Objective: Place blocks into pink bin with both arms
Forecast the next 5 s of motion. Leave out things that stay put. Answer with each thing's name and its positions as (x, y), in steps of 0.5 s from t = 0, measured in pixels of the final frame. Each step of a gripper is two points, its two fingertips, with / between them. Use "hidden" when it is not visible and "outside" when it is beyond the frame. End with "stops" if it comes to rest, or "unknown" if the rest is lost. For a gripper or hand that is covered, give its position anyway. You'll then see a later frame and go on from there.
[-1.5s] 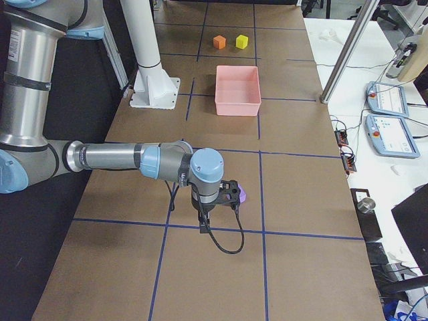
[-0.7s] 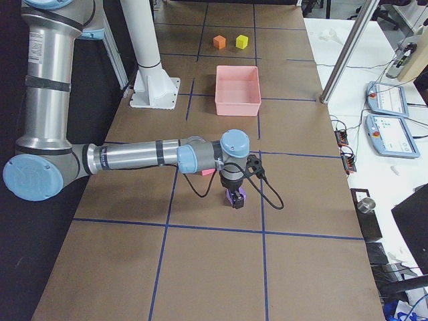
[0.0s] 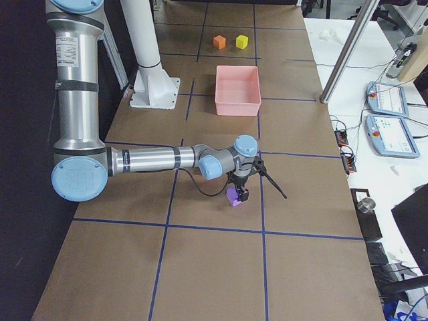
purple block: (235, 196) (239, 186) (243, 177) (246, 143) (244, 103) (233, 76) (248, 92) (246, 91) stops
robot's left gripper: outside outside outside outside outside outside (242, 3)/(235, 7) (247, 16)/(241, 20) (245, 31)/(240, 37) (243, 37)/(239, 43) (244, 40)/(240, 44)
robot's right gripper: (231, 183)/(239, 199) (228, 187)/(236, 203) (237, 177)/(243, 188) (246, 139)/(248, 150) (242, 93)/(242, 102) (234, 75)/(232, 83) (233, 72)/(231, 83) (243, 81)/(244, 92) (248, 90)/(250, 103) stops

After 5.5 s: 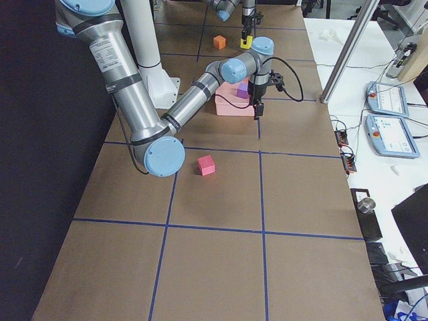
red block: (206, 165) (206, 165) (206, 165) (206, 165) (206, 165) (207, 163) (207, 162) (208, 160) (215, 130) (223, 101) (227, 85)
yellow block: (246, 42) (252, 42) (249, 52) (240, 67) (232, 83) stops
robot's left gripper: (247, 41)/(244, 44) (255, 40)/(254, 43) (244, 53)/(244, 56) (231, 66)/(231, 72) (230, 65)/(230, 72) (230, 64)/(230, 72) (230, 64)/(229, 72) (229, 61)/(228, 69) (233, 49)/(228, 56) (233, 37)/(224, 44) (229, 32)/(219, 37)
robot's right gripper: (251, 105)/(256, 119) (239, 129)/(246, 144) (221, 146)/(228, 162) (210, 154)/(217, 170) (207, 151)/(212, 167) (206, 152)/(210, 167) (203, 159)/(207, 173) (204, 156)/(207, 166) (218, 125)/(219, 134) (226, 90)/(225, 99) (228, 77)/(225, 84)

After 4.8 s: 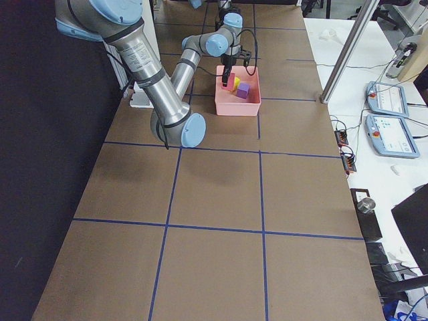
red block: (228, 82) (226, 92) (225, 100) stops
orange block: hidden hidden hidden hidden hidden (220, 41) (223, 39) (231, 40) (240, 50) (241, 72) (239, 91)
robot's left gripper: (231, 33)/(221, 38) (226, 31)/(218, 37) (225, 34)/(218, 40) (223, 37)/(216, 41) (223, 38)/(216, 43) (222, 41)/(217, 44) (221, 39)/(218, 41) (234, 38)/(231, 41) (241, 48)/(240, 52) (242, 74)/(243, 80) (242, 78)/(243, 86)
robot's right gripper: (227, 79)/(225, 87) (228, 73)/(225, 84) (230, 77)/(228, 89) (230, 83)/(228, 94) (229, 86)/(228, 97) (236, 91)/(236, 103) (248, 111)/(253, 125) (241, 148)/(250, 166) (228, 183)/(240, 204) (224, 190)/(236, 212) (223, 191)/(234, 213)

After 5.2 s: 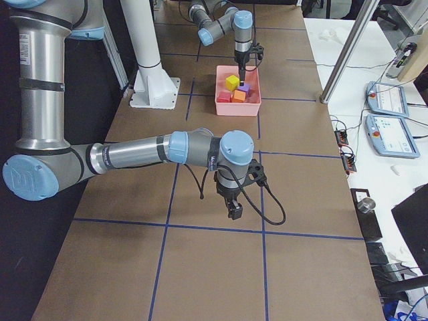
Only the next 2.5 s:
robot's left gripper: (242, 76)/(242, 85) (248, 56)/(246, 64) (263, 20)/(257, 27) outside/(248, 4) outside outside
robot's right gripper: (220, 193)/(231, 215) (207, 206)/(213, 231) (214, 206)/(216, 231) (219, 201)/(221, 225) stops

